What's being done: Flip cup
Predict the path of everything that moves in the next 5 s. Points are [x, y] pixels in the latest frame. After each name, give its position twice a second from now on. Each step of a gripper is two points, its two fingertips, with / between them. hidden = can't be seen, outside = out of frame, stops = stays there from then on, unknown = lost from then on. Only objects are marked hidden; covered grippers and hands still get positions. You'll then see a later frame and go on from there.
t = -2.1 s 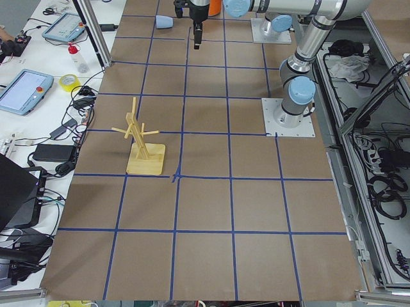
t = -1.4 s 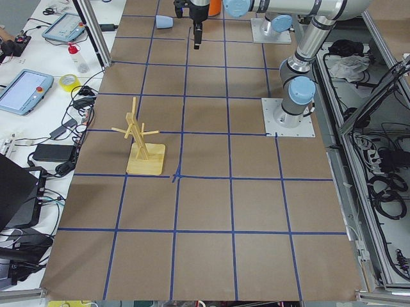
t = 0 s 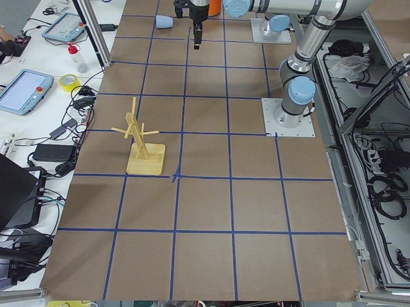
light blue cup: [164, 22] [164, 22] [164, 22] [164, 22] [164, 22] [162, 20] [160, 19] [163, 33] [167, 49] [171, 66] [175, 70]
left gripper: outside outside [163, 19]/[164, 10] [163, 21]/[164, 13] [163, 25]/[164, 19] [161, 25]/[162, 18] [158, 24]/[160, 17] [160, 37]/[166, 32] [163, 50]/[172, 49] [165, 64]/[179, 66] [168, 68]/[183, 69]

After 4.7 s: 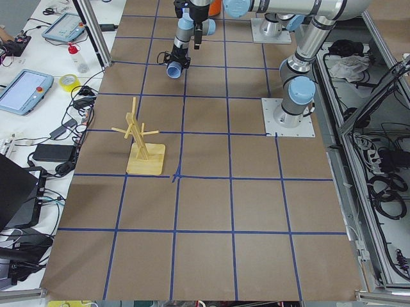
left gripper: [167, 67]/[182, 69] [168, 68]/[183, 70] [168, 70]/[183, 71] [168, 71]/[183, 73] [165, 66]/[180, 70] [159, 52]/[174, 58] [156, 45]/[171, 52] outside outside outside outside
right gripper: [197, 49]/[197, 43] [197, 49]/[197, 43] [197, 49]/[197, 43] [197, 49]/[197, 43] [195, 49]/[196, 43] [192, 49]/[193, 43] [186, 56]/[186, 50] [177, 68]/[177, 64] [176, 72]/[176, 67] [175, 75]/[175, 70] [174, 76]/[174, 71]

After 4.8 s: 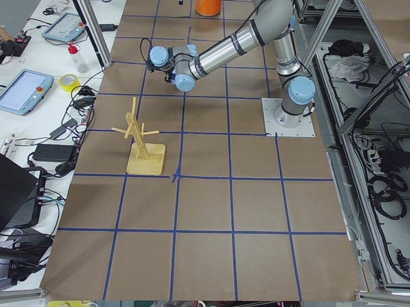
light blue cup: [176, 74] [174, 70] [172, 67] [165, 79] [159, 91] [152, 102] stops
right gripper: [174, 77]/[174, 72] [173, 72]/[173, 68] [171, 68]/[171, 65] [164, 77]/[164, 73] [157, 85]/[158, 82] [151, 94]/[151, 90] [154, 83]/[155, 80] [158, 73]/[159, 69] [165, 63]/[165, 58] [180, 53]/[180, 48] [190, 46]/[190, 41]

